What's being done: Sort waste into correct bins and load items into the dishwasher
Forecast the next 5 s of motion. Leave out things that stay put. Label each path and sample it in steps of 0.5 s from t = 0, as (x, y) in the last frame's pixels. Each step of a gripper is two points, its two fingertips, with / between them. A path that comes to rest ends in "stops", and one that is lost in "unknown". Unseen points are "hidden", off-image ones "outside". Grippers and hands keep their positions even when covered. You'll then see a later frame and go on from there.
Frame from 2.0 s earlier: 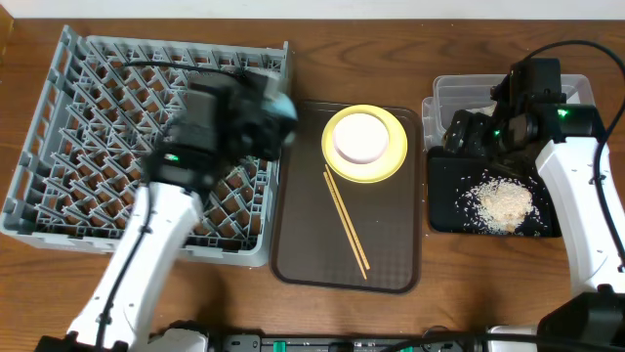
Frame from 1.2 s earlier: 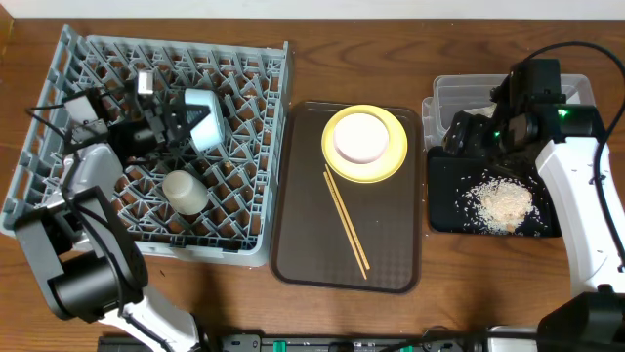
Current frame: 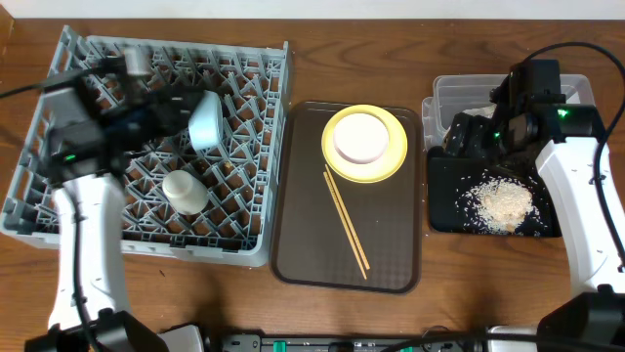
light blue bowl: (206, 120) (198, 128) (191, 134) (188, 135) stops
pale pink bowl: (360, 138) (360, 138) (360, 138) hidden hidden hidden hidden hidden hidden (228, 85) (220, 93)
robot's left gripper: (204, 92)/(212, 91) (205, 105)/(220, 102) (187, 104)/(215, 100) (282, 110)/(313, 119) (374, 125)/(396, 143) (376, 157)/(379, 159) (371, 117)/(373, 119) (292, 70)/(293, 71) (255, 70)/(255, 70) (225, 71)/(228, 66) (169, 76)/(170, 62)
robot's right gripper: (446, 143)/(493, 160) (446, 145)/(493, 161) (446, 144)/(493, 161) (478, 149)/(526, 171) (484, 153)/(532, 176) stops

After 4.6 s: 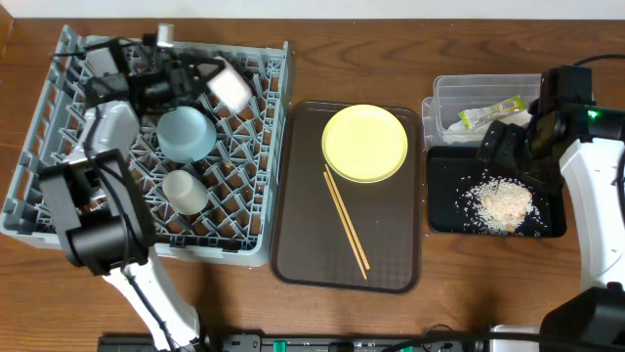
pale pink bowl: (228, 85) (218, 95) (213, 100) (214, 100) (216, 100) (216, 100) (216, 100) (216, 100) (216, 100) hidden hidden
wooden chopstick: (345, 225) (345, 225) (345, 225) (345, 225) (345, 225) (345, 225) (345, 225) (331, 232) (320, 214) (268, 171) (252, 168)
wooden chopstick: (347, 216) (347, 216) (347, 216) (347, 216) (347, 216) (347, 216) (359, 210) stops
robot's left gripper: (217, 71)/(221, 65) (165, 75)/(167, 61) (192, 88)/(208, 64) (292, 153)/(338, 153) (308, 201)/(353, 195) (309, 218)/(345, 211) (314, 221)/(345, 212) (327, 220)/(330, 219) (321, 197)/(323, 197) (253, 132)/(255, 132) (243, 126)/(275, 133)

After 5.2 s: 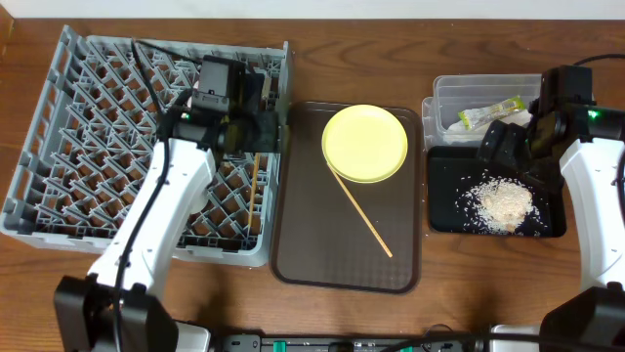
wooden chopstick: (359, 210) (359, 210) (355, 213) (336, 221) (335, 217) (293, 168) (260, 147) (257, 154) stops
robot's left gripper: (261, 130)/(293, 132) (330, 185)/(370, 184) (346, 210)/(383, 205) (331, 218)/(351, 215) (333, 212)/(336, 212) (292, 143)/(295, 144) (252, 116)/(276, 124) (297, 119)/(328, 133) (371, 150)/(393, 177) (378, 173)/(395, 199) (378, 185)/(383, 192)

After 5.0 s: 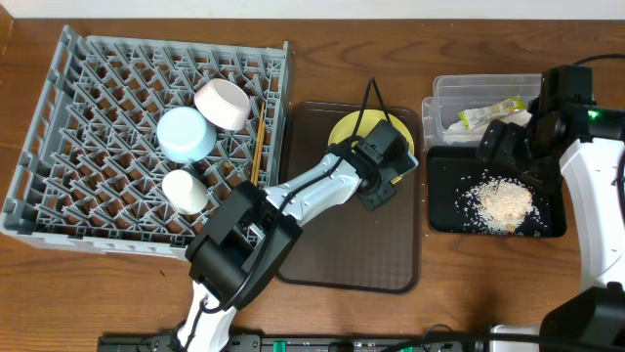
yellow plate: (370, 148) (346, 152) (310, 113) (282, 100) (273, 103) (272, 107) (263, 114) (259, 119) (268, 121) stops
robot's left gripper: (378, 185)/(383, 192) (375, 184)/(376, 185) (361, 133)/(362, 134) (309, 98)/(311, 98) (279, 85)/(280, 85) (284, 90)/(285, 90) (264, 92)/(293, 85) (231, 93)/(270, 91) (194, 143)/(238, 138) (192, 177)/(236, 172) (182, 201)/(229, 201)
robot's right gripper: (483, 152)/(531, 175) (483, 153)/(530, 176) (483, 153)/(530, 176) (483, 153)/(530, 176) (483, 153)/(530, 176) (483, 153)/(530, 176) (483, 153)/(530, 176) (477, 127)/(522, 150) (453, 96)/(499, 107) (453, 140)/(500, 151) (464, 173)/(515, 179)

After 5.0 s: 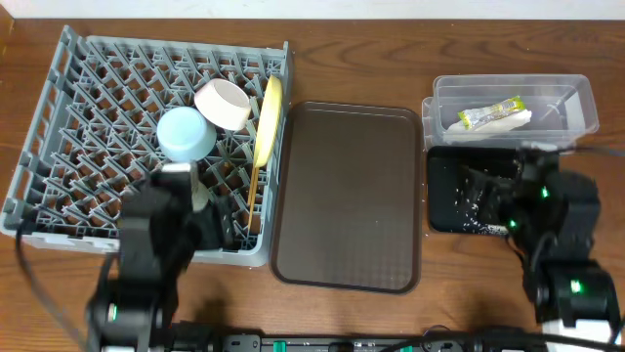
robot's left gripper: (184, 199)/(230, 199) (177, 206)/(226, 207) (177, 206)/(226, 207) (177, 207)/(226, 207) (177, 207)/(226, 207) (177, 207)/(226, 207) (177, 207)/(226, 207) (178, 209)/(226, 210) (177, 220)/(223, 219) (183, 200)/(228, 201) (177, 199)/(224, 200)
robot's right gripper: (463, 171)/(514, 178) (461, 196)/(512, 204) (458, 213)/(509, 222) (461, 192)/(513, 195) (449, 199)/(503, 192) (444, 205)/(498, 196) stops

